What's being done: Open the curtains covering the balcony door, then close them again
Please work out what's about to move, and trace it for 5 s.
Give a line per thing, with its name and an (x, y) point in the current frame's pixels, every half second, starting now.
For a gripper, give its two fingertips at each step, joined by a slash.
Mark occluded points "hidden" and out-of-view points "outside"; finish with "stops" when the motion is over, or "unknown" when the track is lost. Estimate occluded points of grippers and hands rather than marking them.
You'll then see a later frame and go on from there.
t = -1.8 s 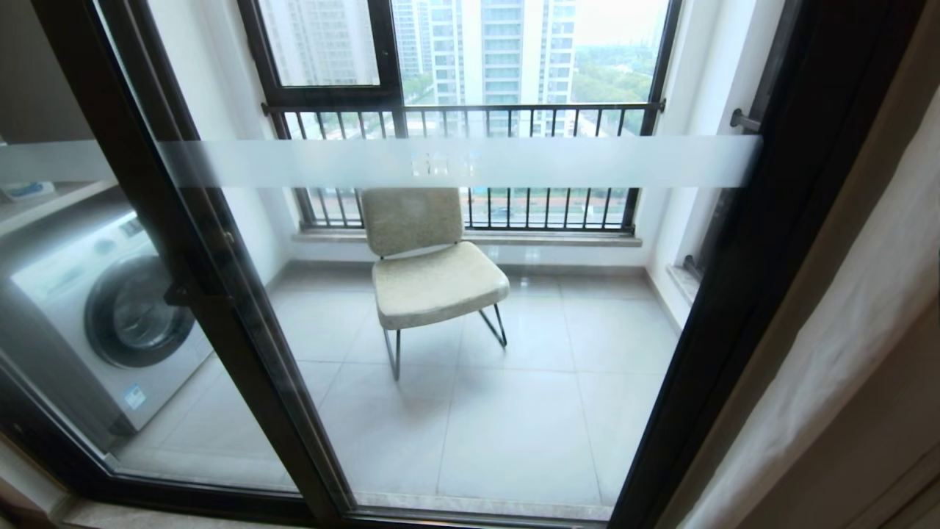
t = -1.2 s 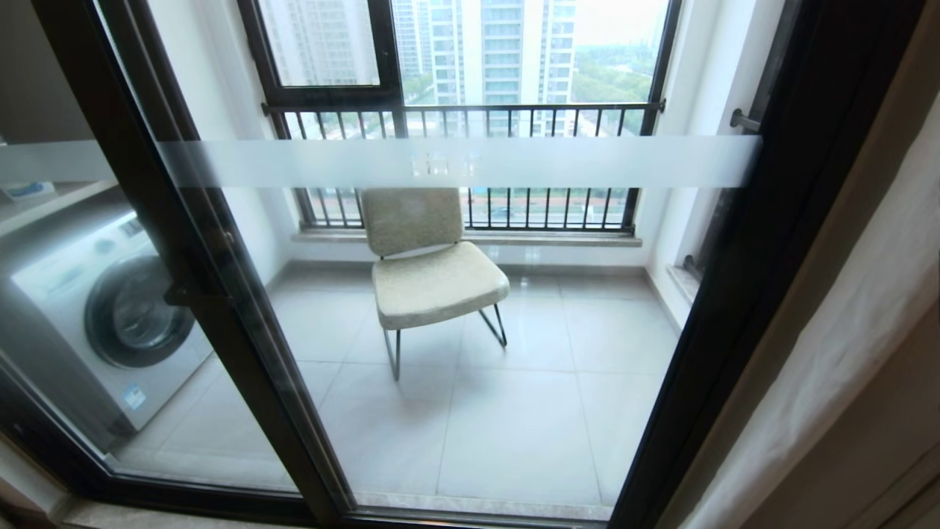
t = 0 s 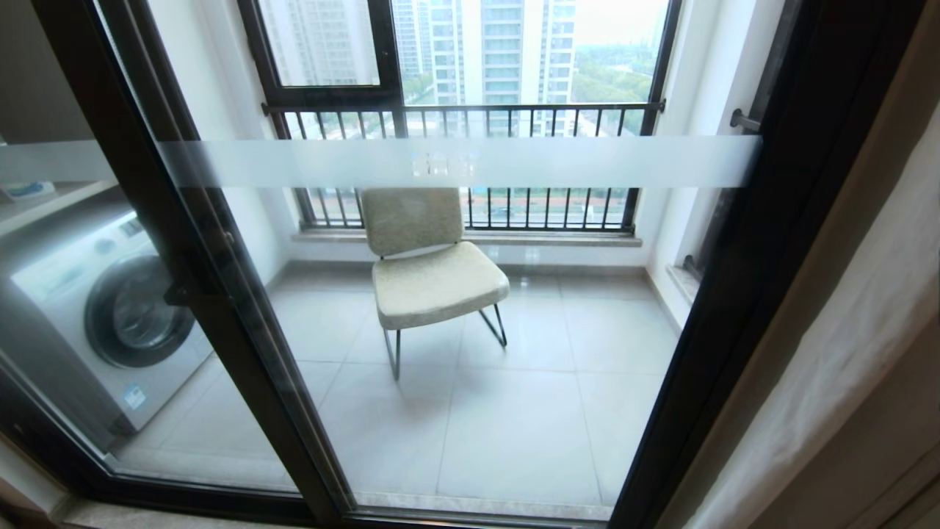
sheer white curtain: (842, 376) (842, 376) (842, 376) (842, 376) (842, 376) (842, 376) (842, 376) (842, 376) (846, 382) (844, 360) (837, 333)

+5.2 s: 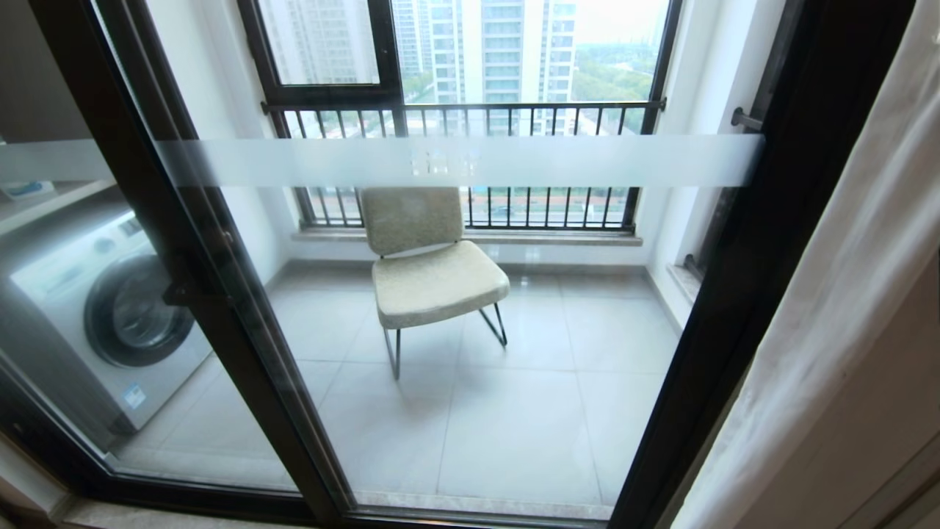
sheer white curtain: (834, 326) (833, 334) (841, 365) (843, 368) (843, 370) (847, 375) (855, 386) (857, 384) (849, 360) (843, 345) (842, 338)

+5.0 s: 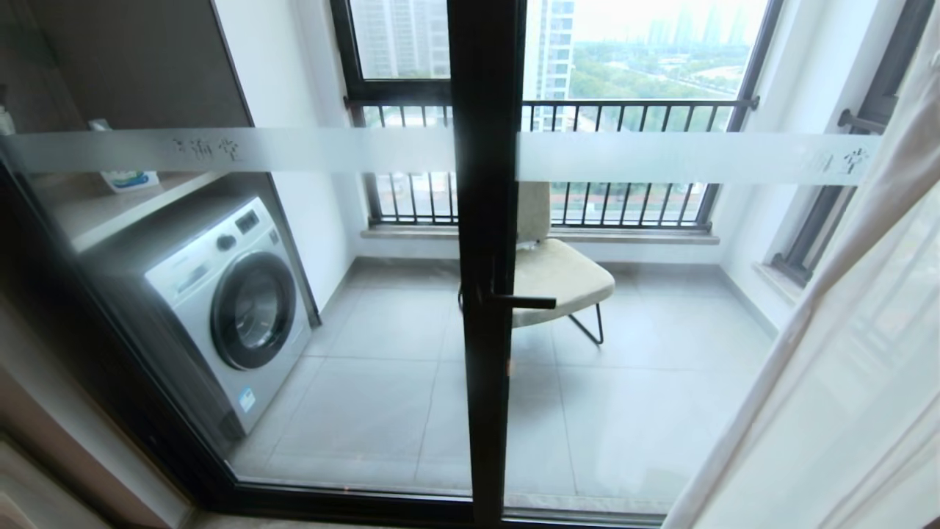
sheer white curtain: (842, 338) (839, 332) (838, 331) (836, 329) (833, 327) (829, 326) (824, 326) (823, 321) (814, 300) (783, 295) (753, 294)
right gripper: outside (909, 53)/(919, 50) (905, 54)/(915, 51) (904, 54)/(914, 51) (905, 53)/(915, 50) (905, 54)/(915, 51) (904, 54)/(914, 51) (896, 50)/(907, 47) (832, 42)/(843, 39) (721, 38)/(732, 35) (651, 44)/(663, 41)

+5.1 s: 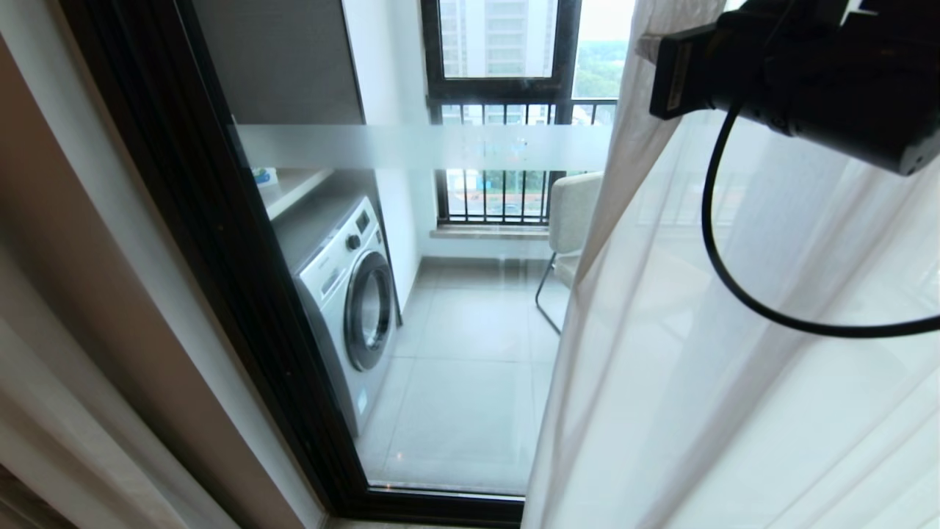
sheer white curtain: (746, 294) (756, 302) (801, 309) (814, 305) (821, 313) stops
right gripper: (639, 47)/(651, 44) (678, 42)/(690, 39) (783, 7)/(795, 4) (803, 3)/(815, 1) (812, 3)/(824, 1) (830, 2)/(842, 0) (850, 5)/(867, 2) (862, 7)/(884, 4) outside outside outside

